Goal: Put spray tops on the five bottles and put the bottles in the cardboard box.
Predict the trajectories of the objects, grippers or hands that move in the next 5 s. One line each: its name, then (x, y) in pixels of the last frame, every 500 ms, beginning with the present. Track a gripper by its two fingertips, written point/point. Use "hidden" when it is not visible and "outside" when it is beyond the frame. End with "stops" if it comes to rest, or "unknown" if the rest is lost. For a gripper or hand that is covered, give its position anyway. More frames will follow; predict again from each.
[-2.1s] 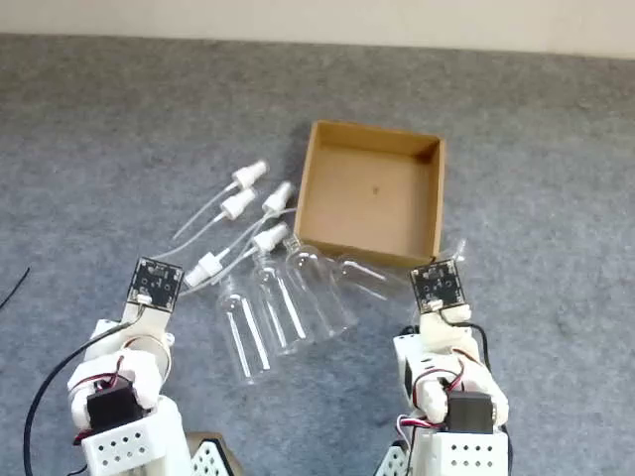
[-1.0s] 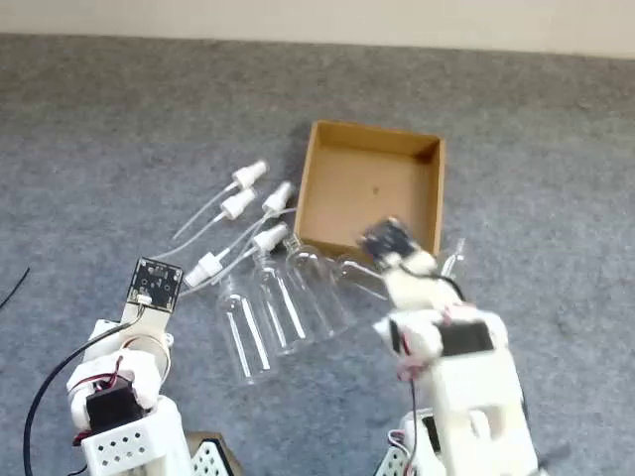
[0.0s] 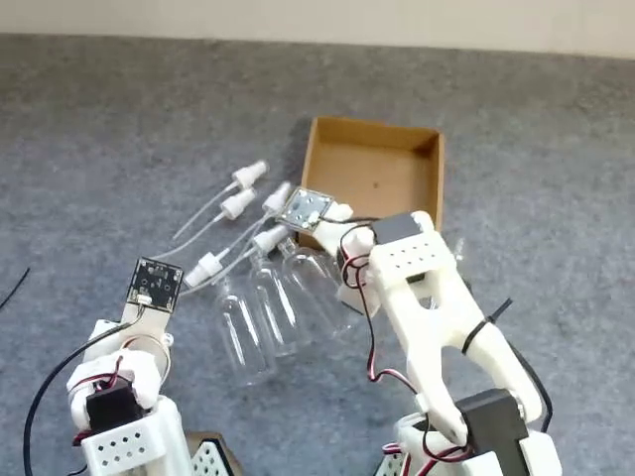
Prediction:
cardboard box: (372, 188) (372, 188) (372, 188) (372, 188) (372, 187) (371, 186) (367, 185) (359, 182) (348, 180) stops
clear plastic bottle: (442, 289) (442, 289) (442, 289) (442, 289) (442, 289) hidden hidden (545, 263) (552, 257) (558, 251) (558, 252)
clear plastic bottle: (371, 280) (371, 280) (371, 280) (369, 280) (366, 281) (412, 295) (440, 299) (437, 292) (408, 301) (402, 307) (396, 315)
white spray top: (231, 188) (231, 188) (231, 188) (231, 188) (231, 188) (231, 188) (231, 188) (230, 187) (221, 170) (222, 174) (222, 176)
white spray top: (264, 219) (264, 219) (264, 219) (264, 219) (264, 219) (264, 219) (260, 218) (254, 216) (238, 208) stops
white spray top: (224, 253) (224, 253) (224, 253) (224, 253) (224, 253) (224, 253) (222, 251) (219, 247) (211, 243) stops
right gripper: (347, 292)/(377, 261) (347, 297)/(378, 266) (351, 299)/(382, 270) (357, 301)/(388, 271) (361, 304)/(388, 274) (409, 317)/(438, 289) (438, 320)/(468, 294) (434, 314)/(466, 289) (412, 321)/(442, 295) (406, 323)/(436, 298) (401, 297)/(434, 277)

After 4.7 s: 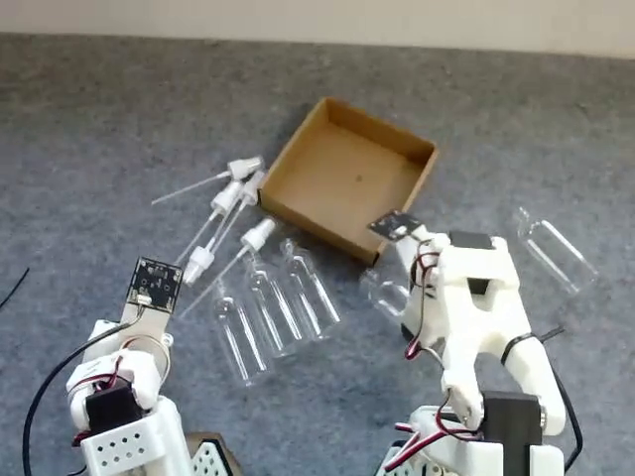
cardboard box: (348, 180) (350, 181) (351, 182) (360, 188) (373, 198) stops
clear plastic bottle: (399, 306) (394, 320) (390, 334) (388, 342) stops
right gripper: (402, 322)/(433, 297) (401, 280)/(434, 264) (400, 238)/(436, 230) (408, 215)/(444, 206) (429, 213)/(461, 196) (465, 218)/(498, 199) (518, 243)/(553, 220) (513, 255)/(554, 228) (511, 252)/(557, 230) (510, 245)/(562, 229) (518, 250)/(561, 226)

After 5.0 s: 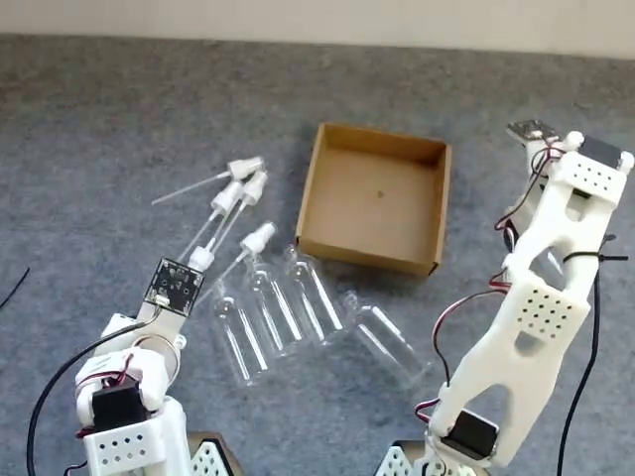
clear plastic bottle: (555, 250) hidden hidden (506, 251) (490, 264) hidden hidden hidden hidden (433, 248) (438, 289)
white spray top: (240, 209) (240, 209) (240, 209) (240, 209) (240, 209) (240, 209) (240, 209) (255, 217) (264, 221) stops
left gripper: (167, 320)/(175, 324) (167, 320)/(175, 324) (155, 304)/(164, 308) (130, 248)/(144, 252) (155, 176)/(184, 187) (190, 166)/(217, 182) (205, 165)/(230, 182) (220, 169)/(235, 181) (222, 160)/(232, 170) (186, 123)/(200, 130) (179, 138)/(196, 144)
right gripper: (518, 250)/(561, 226) (518, 258)/(558, 237) (504, 249)/(543, 230) (471, 237)/(511, 220) (452, 247)/(493, 229) (444, 242)/(484, 224) (442, 241)/(481, 223) (440, 241)/(480, 223) (431, 240)/(471, 223) (410, 232)/(450, 213) (404, 265)/(446, 245)

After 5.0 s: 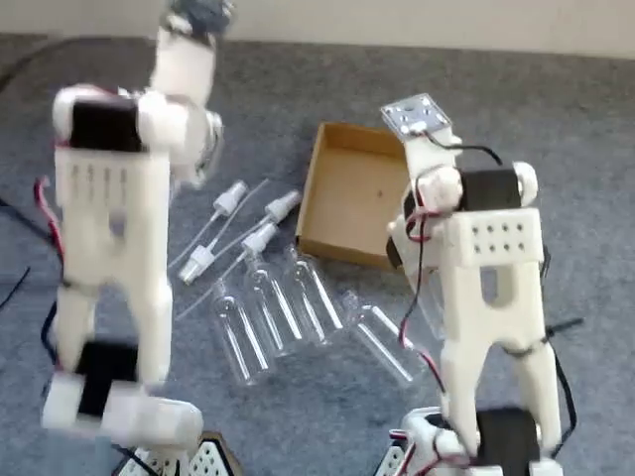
clear plastic bottle: (438, 289) (383, 258) (350, 245) (345, 245) (360, 240) (366, 239) (366, 239) (366, 239) (364, 220) (300, 197) (287, 203)
white spray top: hidden (308, 79) (322, 79) (350, 92) (363, 147) (355, 192) (357, 203) (360, 206) (361, 183) (293, 155) (282, 164)
left gripper: (179, 138)/(196, 144) (270, 70)/(301, 80) (323, 41)/(359, 55) (352, 56)/(385, 71) (362, 120)/(390, 133) (346, 170)/(379, 186) (330, 165)/(366, 182) (323, 151)/(357, 168) (266, 181)/(299, 195) (273, 241)/(304, 253) (272, 248)/(301, 261)
right gripper: (404, 265)/(446, 245) (349, 248)/(397, 230) (316, 236)/(364, 217) (310, 234)/(356, 212) (327, 226)/(371, 209) (332, 224)/(377, 209) (332, 224)/(377, 209) (332, 224)/(377, 209) (331, 208)/(382, 195) (271, 192)/(318, 177) (255, 194)/(303, 180)

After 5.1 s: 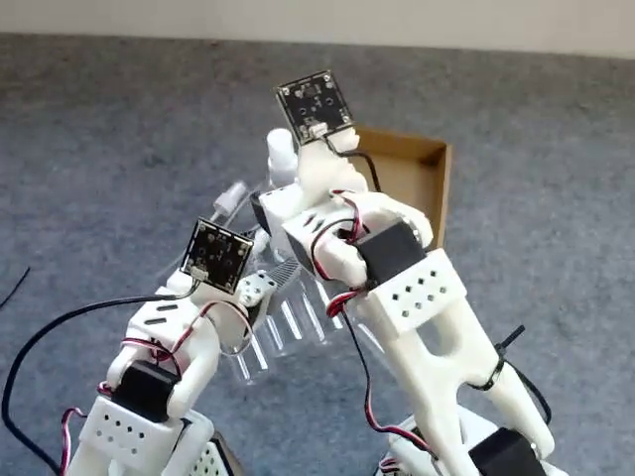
clear plastic bottle: (287, 206) (340, 138) (347, 137) (348, 139) hidden hidden hidden (349, 144) stops
clear plastic bottle: (388, 340) (388, 340) (388, 340) (388, 340) (388, 340) (388, 340) (388, 340) (388, 340) (388, 340) (388, 340) (411, 333)
white spray top: (283, 168) (345, 102) (351, 105) (352, 107) hidden hidden hidden hidden hidden (354, 115) (354, 115)
left gripper: (272, 247)/(301, 260) (265, 238)/(295, 250) (266, 239)/(296, 252) (266, 239)/(296, 252) (266, 239)/(296, 252) (266, 239)/(296, 252) (264, 239)/(294, 252) (262, 240)/(292, 252) (259, 239)/(289, 251) (257, 238)/(286, 249) (244, 233)/(274, 243)
right gripper: (254, 195)/(303, 181) (315, 120)/(361, 119) (325, 115)/(368, 118) (324, 119)/(367, 120) (323, 122)/(375, 121) (319, 124)/(379, 121) (320, 114)/(380, 110) (329, 139)/(386, 131) (343, 228)/(393, 211) (357, 317)/(400, 291) (385, 334)/(426, 308)

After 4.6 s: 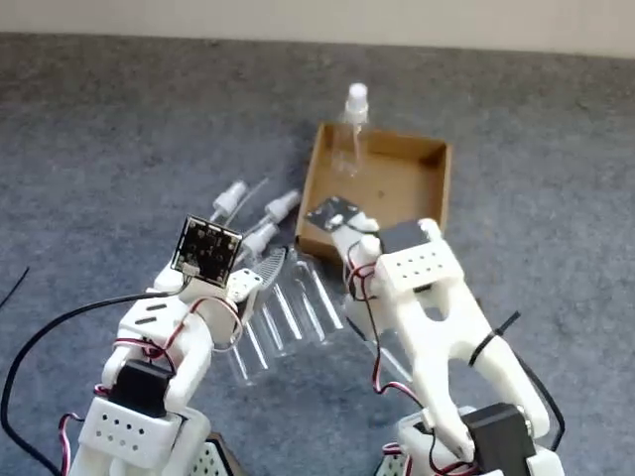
clear plastic bottle: (388, 340) (417, 331) (447, 323) hidden hidden hidden hidden hidden hidden hidden (423, 193)
left gripper: (256, 238)/(286, 249) (241, 232)/(271, 242) (226, 226)/(257, 235) (220, 218)/(247, 226) (220, 207)/(241, 216) (219, 197)/(235, 206) (204, 172)/(217, 180) (187, 146)/(200, 153) (180, 135)/(193, 143) (160, 129)/(176, 136) (181, 98)/(206, 105)
right gripper: (360, 335)/(402, 306) (392, 334)/(432, 309) (423, 333)/(461, 311) (450, 322)/(488, 305) (475, 306)/(513, 293) (499, 289)/(539, 281) (508, 287)/(547, 277) (506, 272)/(546, 261) (502, 269)/(542, 257) (467, 223)/(511, 214) (396, 189)/(445, 181)

